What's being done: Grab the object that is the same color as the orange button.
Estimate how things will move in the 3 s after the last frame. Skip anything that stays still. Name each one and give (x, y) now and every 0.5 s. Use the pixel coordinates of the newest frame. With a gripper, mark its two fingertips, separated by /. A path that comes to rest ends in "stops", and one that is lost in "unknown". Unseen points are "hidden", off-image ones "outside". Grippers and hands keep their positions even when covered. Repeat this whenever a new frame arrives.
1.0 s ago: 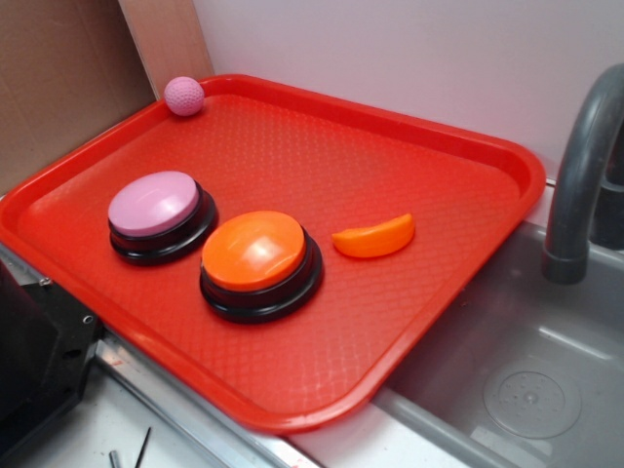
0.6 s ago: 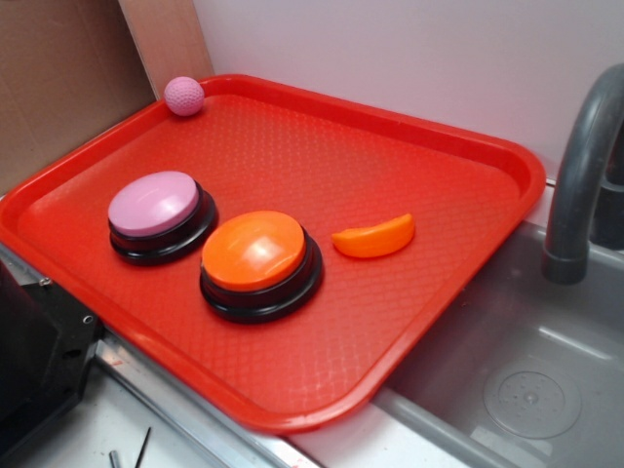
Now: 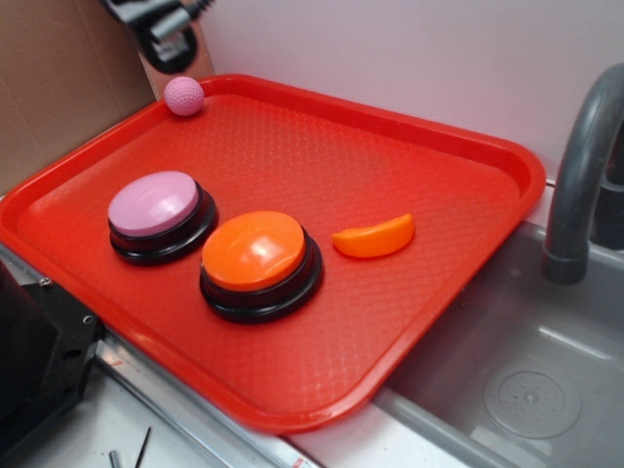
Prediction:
orange toy fruit slice: (374, 237) (374, 237) (374, 237) (374, 237) (374, 233) (364, 227) (338, 113)
robot's right gripper: (145, 22)/(180, 57) (278, 108)/(311, 151) (347, 188)/(380, 236) (383, 227)/(411, 276) (396, 237)/(413, 268) (382, 232)/(399, 261) (354, 111)/(380, 130)

